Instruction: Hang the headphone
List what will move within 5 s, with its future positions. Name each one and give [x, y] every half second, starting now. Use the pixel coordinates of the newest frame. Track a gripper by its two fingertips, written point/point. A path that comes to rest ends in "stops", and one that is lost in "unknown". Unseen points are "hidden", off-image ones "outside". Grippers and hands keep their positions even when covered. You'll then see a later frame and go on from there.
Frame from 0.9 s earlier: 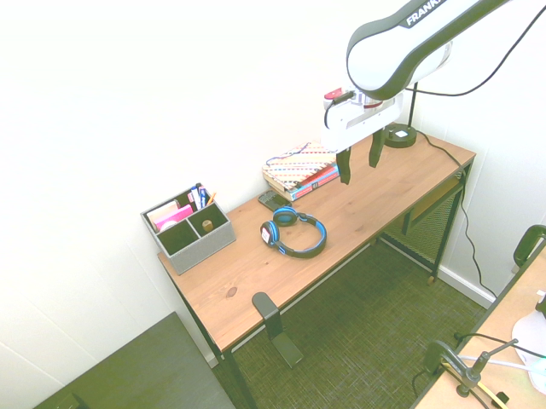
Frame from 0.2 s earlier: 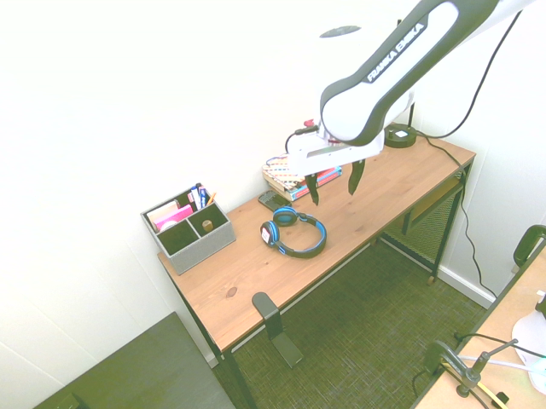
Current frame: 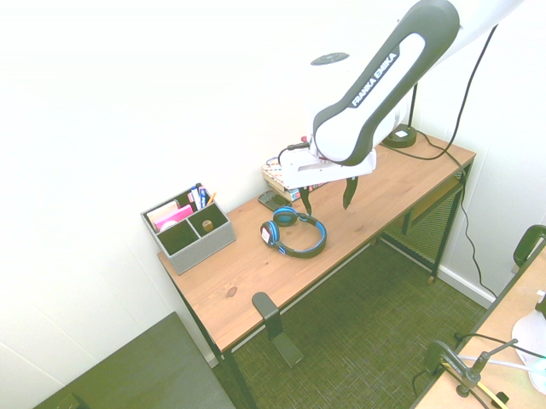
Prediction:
black and blue headphones: [293, 233] [293, 233] [293, 233] [293, 233] [295, 239] [295, 233] [299, 271] [301, 336] [296, 366] [292, 366] [288, 366]
robot gripper: [310, 215]/[345, 209] [310, 236]/[344, 232] [310, 241]/[340, 239] [318, 244]/[335, 243] [323, 243]/[331, 243] [326, 228]/[330, 228] [329, 251]/[334, 249] [329, 304]/[333, 302] [319, 332]/[325, 328] [302, 339]/[316, 329] [285, 345]/[306, 329]

